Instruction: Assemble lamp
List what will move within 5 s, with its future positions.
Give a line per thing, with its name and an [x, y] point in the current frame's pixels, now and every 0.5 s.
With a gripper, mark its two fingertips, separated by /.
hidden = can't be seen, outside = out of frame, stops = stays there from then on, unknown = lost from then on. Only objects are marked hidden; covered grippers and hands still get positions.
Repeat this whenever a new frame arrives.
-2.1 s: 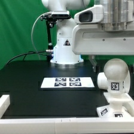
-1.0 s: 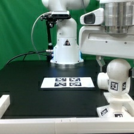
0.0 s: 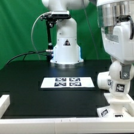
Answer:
white lamp bulb: [121, 78] [116, 78] [116, 78] [119, 78] [119, 79] [120, 79] [119, 79] [118, 79] [116, 79] [117, 79] [123, 79]
gripper: [118, 72]/[125, 78] [105, 72]/[128, 76] [103, 75]/[130, 76] [108, 76]/[130, 78] [112, 76]/[123, 80] [119, 76]/[122, 81] [109, 75]/[130, 76] [104, 76]/[133, 75] [104, 79]/[128, 78] [106, 78]/[126, 80] [118, 77]/[125, 81]

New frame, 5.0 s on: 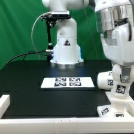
white lamp bulb: [123, 79] [116, 80] [118, 80] [118, 80] [118, 80] [116, 80] [116, 80] [116, 80] [116, 79] [118, 80] [118, 80]
gripper: [118, 77]/[125, 81] [115, 76]/[129, 80] [111, 77]/outside [108, 79]/outside [104, 80]/[128, 77] [105, 80]/[125, 77] [103, 79]/[127, 79] [106, 79]/[126, 81] [111, 79]/[124, 82] [106, 78]/[129, 81] [102, 79]/[130, 79]

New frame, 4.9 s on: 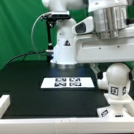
white lamp bulb: [118, 80] [118, 80] [118, 80] [118, 80] [118, 80] [118, 80] [117, 80] [117, 80] [121, 80] [122, 79] [119, 79]
gripper: [102, 79]/[130, 79] [105, 79]/[133, 77] [106, 80]/[127, 76] [116, 81]/[123, 76] [115, 80]/[124, 76] [108, 79]/[129, 78] [104, 78]/[129, 79] [105, 77]/[127, 80] [116, 77]/[126, 81] [122, 77]/[124, 81] [126, 77]/[124, 81]

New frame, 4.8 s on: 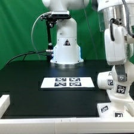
white lamp bulb: [123, 79] [112, 80] stops
white lamp base: [117, 107] [111, 109] stops
gripper: [125, 77]/[123, 81] [126, 77]/[124, 82] [125, 61]/[130, 64] [124, 64]/[130, 66] [124, 57]/[131, 59] [127, 52]/outside [122, 51]/[128, 52] [119, 54]/[122, 56] [110, 61]/[110, 62] [103, 64]/[102, 63] [100, 63]/[100, 63]

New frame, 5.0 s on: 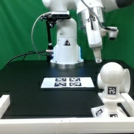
gripper: [100, 63]/[100, 63] [95, 68]/[95, 71] [92, 68]/[93, 72] [95, 69]/[96, 74] [91, 73]/[91, 79] [89, 76]/[88, 83] [89, 78]/[87, 88] [90, 81]/[89, 92] [91, 79]/[85, 92] [95, 80]/[89, 92] [98, 80]/[93, 92]

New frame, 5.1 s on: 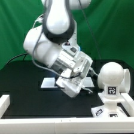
white lamp shade: [115, 81] [115, 81] [115, 81] [115, 81] [115, 81] [115, 81] [115, 80] [115, 79] [109, 71] [107, 63] [100, 57]
gripper: [97, 80]/[92, 92] [96, 80]/[91, 92] [95, 81]/[91, 92] [94, 83]/[93, 90] [97, 83]/[97, 92] [105, 83]/[105, 93] [104, 86]/[104, 90] [105, 87]/[105, 88] [99, 75]/[99, 75] [97, 66]/[98, 67] [84, 53]/[85, 54]

